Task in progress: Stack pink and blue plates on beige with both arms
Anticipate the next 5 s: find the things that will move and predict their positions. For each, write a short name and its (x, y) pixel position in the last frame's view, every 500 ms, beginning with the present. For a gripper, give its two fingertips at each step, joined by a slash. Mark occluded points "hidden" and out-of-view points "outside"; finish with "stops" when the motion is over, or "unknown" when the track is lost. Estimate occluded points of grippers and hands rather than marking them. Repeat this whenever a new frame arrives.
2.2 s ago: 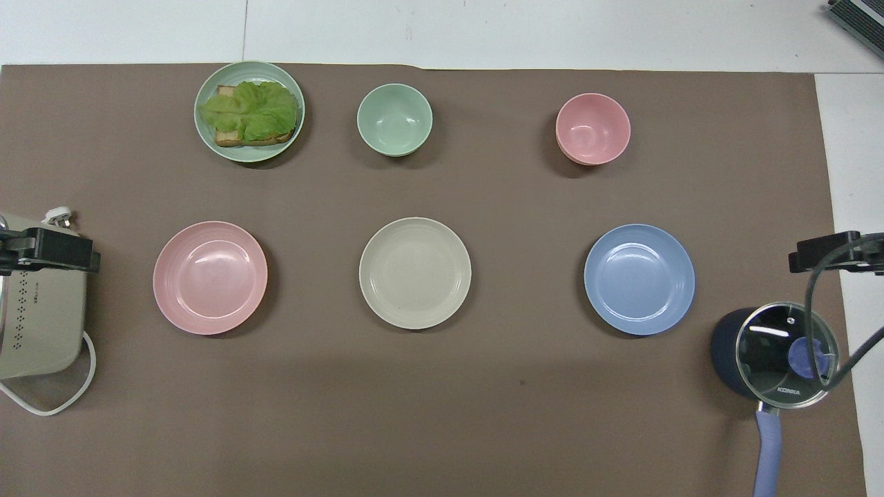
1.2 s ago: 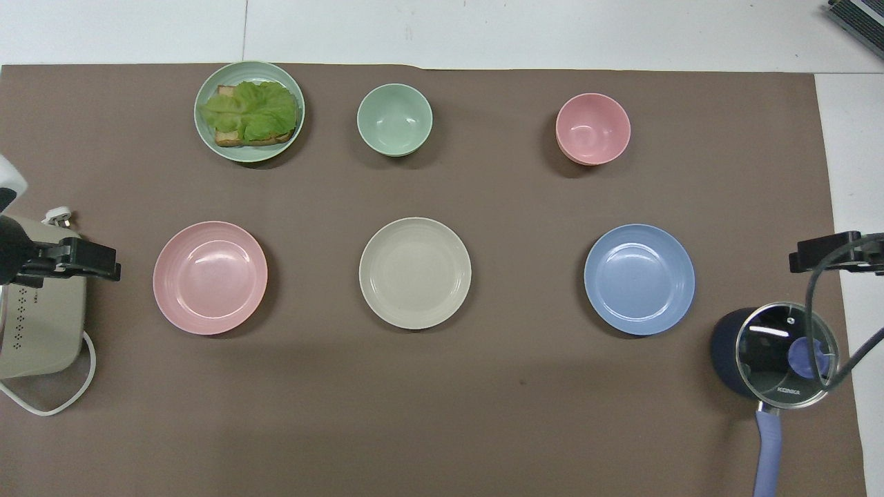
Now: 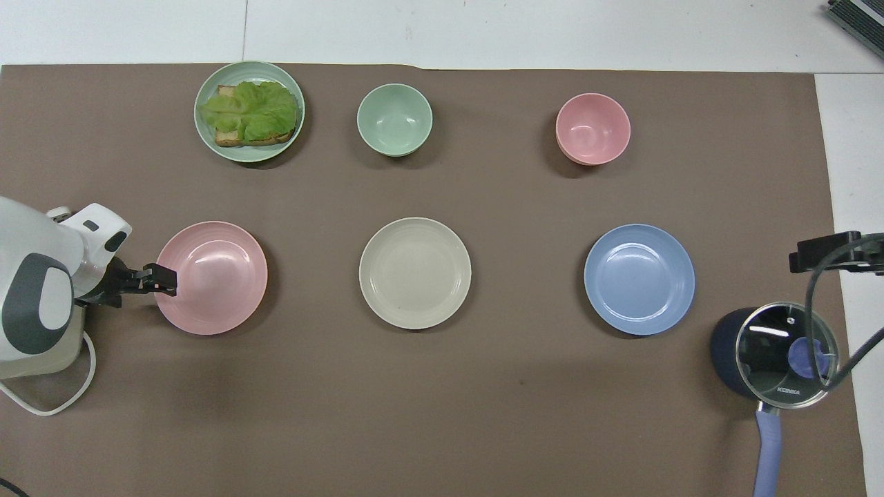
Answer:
pink plate: (210, 277) (210, 277) (213, 295) (218, 291) (292, 282) (370, 274) (413, 277) stops
robot's left gripper: (171, 290)/(120, 301) (168, 302)/(140, 308) (158, 309)/(155, 309) (155, 303)/(152, 304) (221, 295)/(219, 295) (311, 286)/(308, 287) (359, 292)/(357, 293) (362, 288)/(356, 290) (373, 273)/(334, 287) (279, 234)/(227, 250) (162, 238)/(100, 248)

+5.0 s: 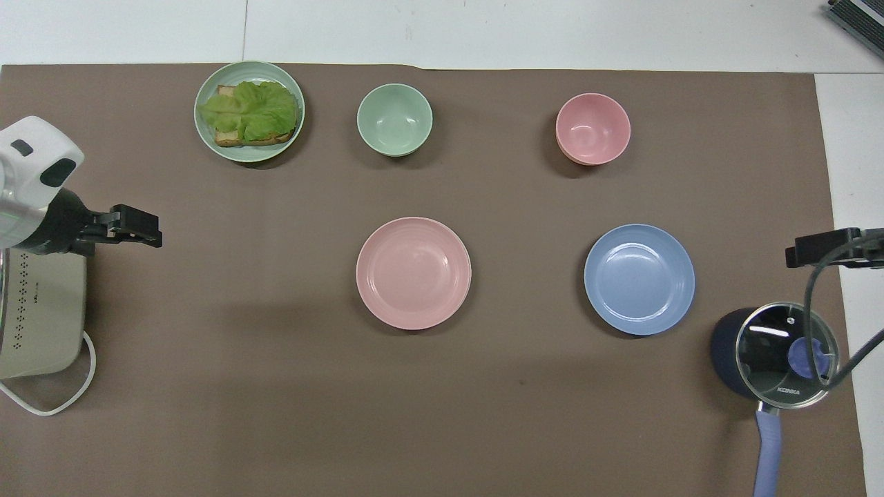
blue plate: (639, 279) (639, 279) (639, 279) (639, 279) (639, 279) (639, 276) (637, 262) (638, 250) (590, 240) (519, 244) (460, 254)
robot's left gripper: (157, 238)/(94, 248) (114, 235)/(44, 241) (106, 236)/(34, 242) stops
robot's right gripper: (870, 259)/(792, 258) (850, 254)/(776, 256) (781, 247)/(719, 250) (747, 241)/(694, 245) (714, 249)/(668, 252) (704, 254)/(671, 257) (686, 257)/(684, 257) (699, 239)/(697, 239) (651, 229)/(648, 229) (576, 242)/(573, 242) (523, 254)/(520, 254)

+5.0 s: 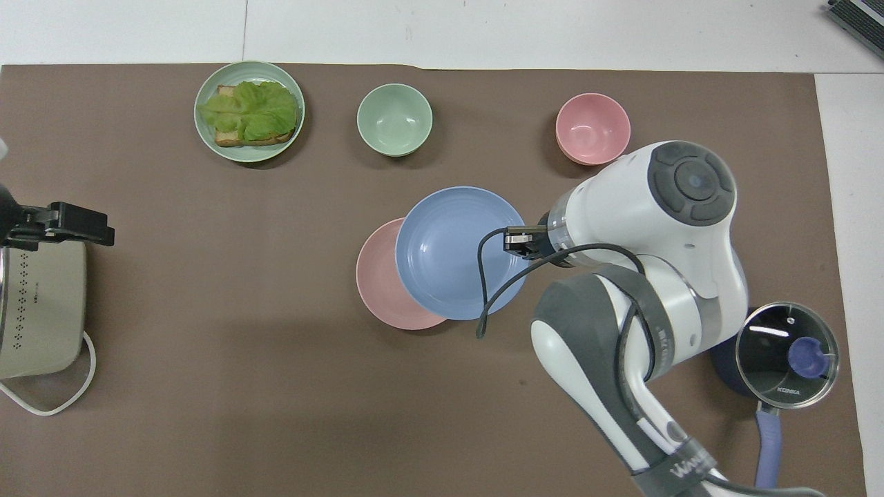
blue plate: (463, 253) (423, 268) (410, 281) (416, 282) stops
robot's right gripper: (528, 253)/(525, 253) (481, 267)/(478, 267) (467, 278)/(464, 278) (473, 279)/(470, 279) (477, 274)/(471, 274) (499, 265)/(456, 266) (583, 230)/(528, 227) (679, 214)/(613, 204) (760, 219)/(686, 203) (843, 232)/(764, 209) (879, 244)/(798, 229)

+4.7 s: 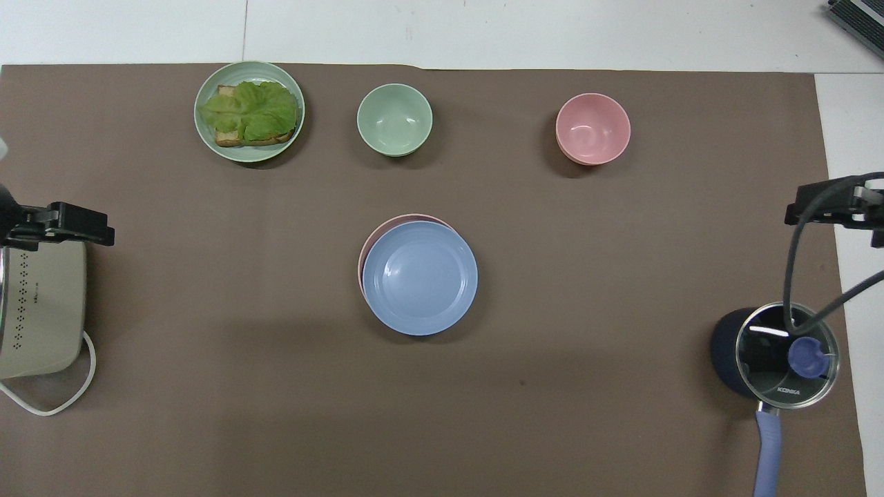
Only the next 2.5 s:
robot's right gripper: (872, 236)/(791, 215) (868, 249)/(789, 234) (859, 249)/(780, 236) (872, 249)/(790, 240) (873, 264)/(790, 257) (873, 265)/(790, 258)

